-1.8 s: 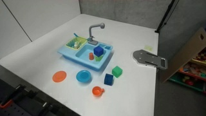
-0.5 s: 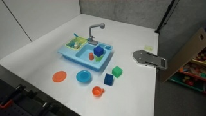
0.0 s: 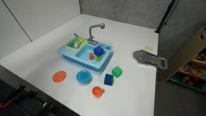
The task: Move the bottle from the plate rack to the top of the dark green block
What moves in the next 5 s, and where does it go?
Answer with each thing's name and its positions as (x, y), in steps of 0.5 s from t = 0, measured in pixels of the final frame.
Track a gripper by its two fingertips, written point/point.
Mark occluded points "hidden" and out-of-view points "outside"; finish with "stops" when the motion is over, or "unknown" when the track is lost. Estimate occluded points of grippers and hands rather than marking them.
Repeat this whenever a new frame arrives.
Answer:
cream toy bottle: (77, 45) (77, 45) (77, 45) (77, 45) (77, 45) (77, 45) (77, 45) (77, 45) (77, 44) (76, 41) (78, 36)
gripper: outside (47, 1)/outside (60, 19)/(51, 16) (64, 28)/(56, 24) (66, 30)/(58, 26) (71, 38)/(64, 34) (76, 44)/(69, 41) (79, 46)/(73, 43) (78, 46)/(75, 45) (78, 40)/(76, 38) (78, 33)/(75, 32)

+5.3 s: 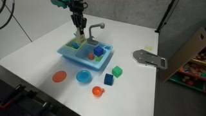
cream toy bottle: (80, 36) (93, 44) (102, 49) (104, 51) (107, 52) (112, 54) (117, 59) (119, 63) (117, 65) stops
gripper: (82, 34)/(79, 33) (96, 41)/(94, 39) (106, 49)/(104, 46) (106, 50)/(104, 47) (109, 51)/(107, 48) (114, 53)/(113, 50) (119, 58)/(118, 55) (122, 64)/(120, 60) (120, 65)/(119, 61) (119, 65)/(118, 62) (120, 67)/(118, 60)

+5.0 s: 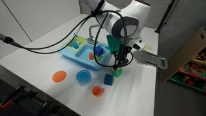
gripper: (120, 67)/(118, 60) (120, 66)/(117, 56) (119, 60)/(115, 50) (111, 58)/(106, 49) (103, 50)/(94, 42) (91, 30)/(79, 24) (84, 10)/(69, 6) (83, 7)/(68, 3) (83, 8)/(68, 4) outside outside

